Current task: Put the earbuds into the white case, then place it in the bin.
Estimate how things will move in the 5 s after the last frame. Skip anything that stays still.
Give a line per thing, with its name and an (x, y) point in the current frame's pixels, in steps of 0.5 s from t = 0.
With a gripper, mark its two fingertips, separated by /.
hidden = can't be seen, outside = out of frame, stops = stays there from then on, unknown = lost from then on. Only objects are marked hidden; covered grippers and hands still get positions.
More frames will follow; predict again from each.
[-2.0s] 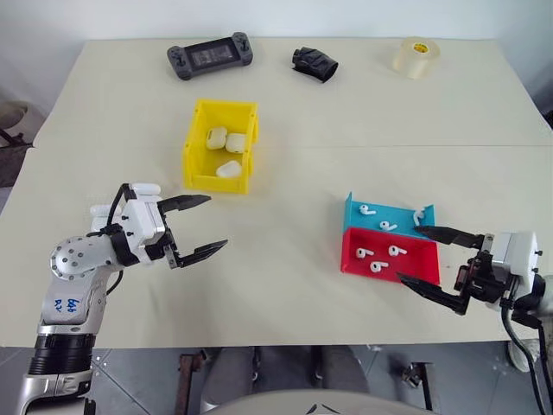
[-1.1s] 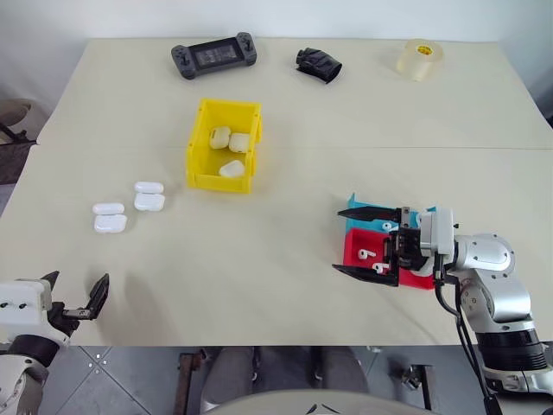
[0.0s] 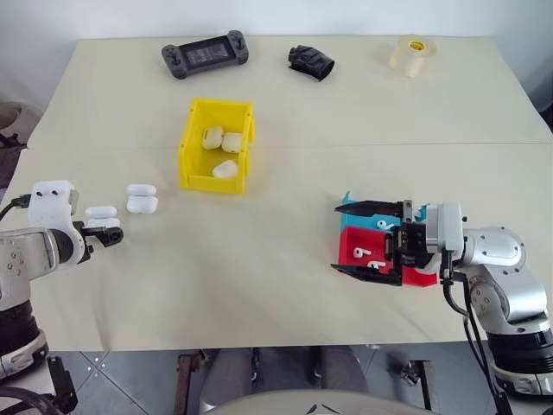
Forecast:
white earbud case: (105, 219) (101, 216) (95, 213) (143, 213) (260, 244) (298, 248) (296, 253) (296, 253) stops
left gripper: (111, 228)/(122, 233) (101, 223)/(119, 227) (90, 221)/(115, 223) (136, 214)/(163, 228) (256, 227)/(270, 272) (295, 227)/(309, 276) (292, 232)/(306, 280) (292, 231)/(306, 279) stops
right gripper: (334, 208)/(331, 265) (334, 210)/(329, 267) (335, 211)/(329, 267) (359, 211)/(350, 264) (436, 218)/(418, 267) (471, 225)/(448, 265) (416, 207)/(403, 245) (405, 219)/(398, 242) (401, 226)/(396, 237) (402, 229)/(400, 237) (402, 228)/(402, 241)

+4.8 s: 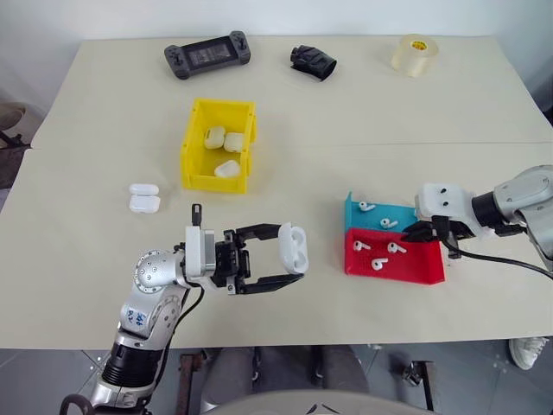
white earbud: (378, 263) (381, 262) (383, 262) (385, 261) (385, 261) (385, 261) (387, 260) stops
right gripper: (402, 231)/(400, 239) (402, 224)/(404, 244) (402, 217)/(407, 250) (410, 216)/(416, 259) (433, 240)/(428, 285) (422, 238)/(405, 270) (412, 233)/(394, 264) (404, 230)/(388, 261) (389, 239)/(389, 275) (379, 249)/(395, 287) (382, 250)/(397, 280)

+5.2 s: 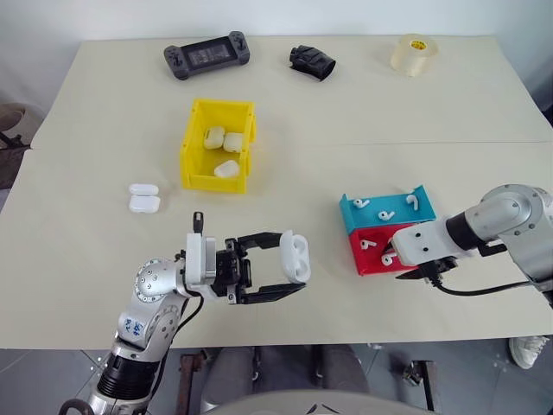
white earbud case: (295, 258) (296, 257) (296, 256) (293, 259) (295, 254) (296, 252) (296, 252) (296, 253) (296, 253) (295, 233) (299, 218)
white earbud: (389, 258) (388, 261) (374, 290) (376, 299) stops
white earbud: hidden (392, 241) (391, 239) (395, 239) (395, 239) (395, 239) (395, 239) (395, 239) (391, 243) (372, 211) (338, 184)
left gripper: (290, 237)/(306, 284) (292, 237)/(308, 284) (291, 235)/(307, 283) (289, 239)/(305, 284) (291, 234)/(307, 281) (293, 233)/(308, 280) (293, 233)/(308, 279) (293, 233)/(308, 280) (292, 233)/(307, 280) (290, 215)/(307, 261) (295, 204)/(312, 246)
right gripper: (382, 252)/(395, 278) (382, 256)/(391, 271) (382, 258)/(388, 269) (391, 248)/(393, 260) (395, 235)/(392, 251) (393, 231)/(387, 252) (397, 229)/(390, 251) (392, 233)/(387, 245) (389, 238)/(385, 249) (368, 204)/(362, 218) (336, 175)/(327, 190)

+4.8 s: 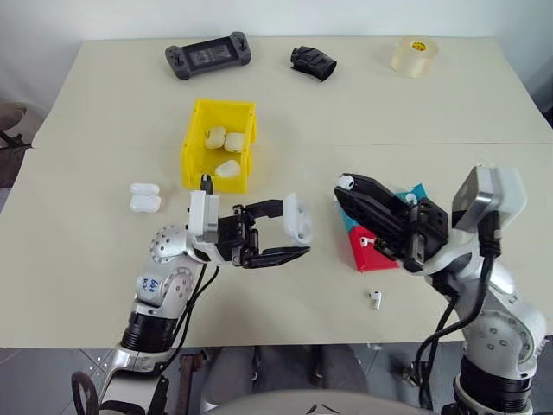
white earbud case: (297, 220) (303, 215) (305, 214) (298, 214) (297, 214) (302, 216) (301, 214) (288, 218) (281, 231) (285, 234) (287, 234)
white earbud: (346, 183) (327, 186) (319, 194) (310, 195) (306, 195) (310, 199) (308, 201) (294, 208) (286, 220) (289, 223) (290, 222)
left gripper: (293, 205)/(310, 248) (298, 202)/(315, 244) (299, 202)/(316, 244) (293, 203)/(310, 243) (292, 203)/(309, 243) (296, 205)/(312, 245) (296, 204)/(312, 243) (283, 207)/(301, 246) (275, 217)/(295, 258) (277, 221)/(299, 261) (279, 221)/(302, 260)
right gripper: (343, 174)/(334, 189) (326, 176)/(316, 191) (318, 183)/(308, 199) (309, 185)/(300, 201) (305, 185)/(297, 201) (309, 189)/(302, 206) (315, 184)/(304, 215) (364, 190)/(346, 236) (416, 193)/(398, 234) (405, 177)/(397, 217) (387, 181)/(393, 218)

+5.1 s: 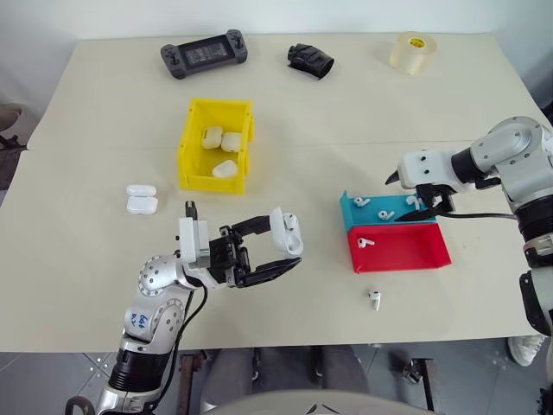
white earbud case: (287, 233) (286, 231) (285, 229) (284, 228) (284, 227) (283, 225) (283, 215) (290, 201) (295, 196) (296, 195) (295, 191)
white earbud: (290, 221) (289, 219) (289, 218) (287, 216) (287, 216) (286, 214) (287, 204) (295, 191) (300, 184) stops
white earbud: (385, 215) (385, 217) (386, 220) (386, 219) (386, 217) (383, 204) (364, 183) (331, 175) (308, 181) (306, 191) (304, 195)
left gripper: (279, 220)/(302, 259) (278, 218)/(302, 257) (278, 216)/(300, 255) (276, 216)/(300, 253) (276, 215)/(299, 252) (275, 213)/(298, 250) (276, 204)/(300, 240) (283, 191)/(306, 228) (287, 186)/(311, 223) (288, 186)/(312, 221) (287, 183)/(309, 218)
right gripper: (385, 184)/(394, 220) (379, 193)/(389, 222) (376, 201)/(386, 227) (376, 206)/(385, 226) (377, 210)/(383, 224) (376, 200)/(379, 211) (359, 177)/(357, 190) (328, 168)/(323, 181) (307, 173)/(301, 186) (305, 184)/(299, 197) (308, 188)/(301, 206)

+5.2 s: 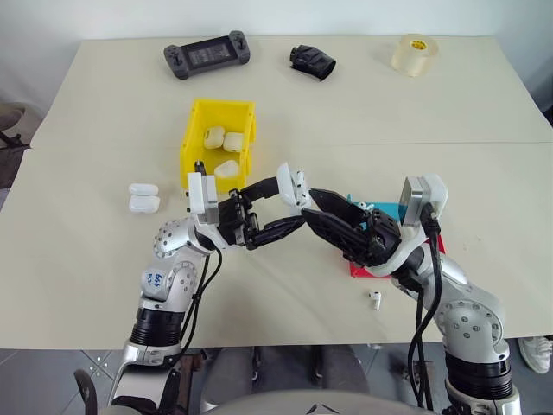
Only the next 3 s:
white earbud case: (294, 189) (294, 197) (294, 209) (289, 214) (257, 194) (225, 173) (206, 161)
left gripper: (286, 182)/(308, 217) (288, 186)/(305, 222) (290, 195)/(301, 230) (284, 198)/(292, 232) (251, 170)/(269, 199) (218, 142)/(246, 167) (193, 137)/(226, 165)
right gripper: (309, 189)/(302, 210) (306, 198)/(298, 217) (300, 209)/(296, 221) (314, 221)/(313, 226) (349, 207)/(336, 223) (384, 192)/(359, 221) (404, 185)/(372, 220)

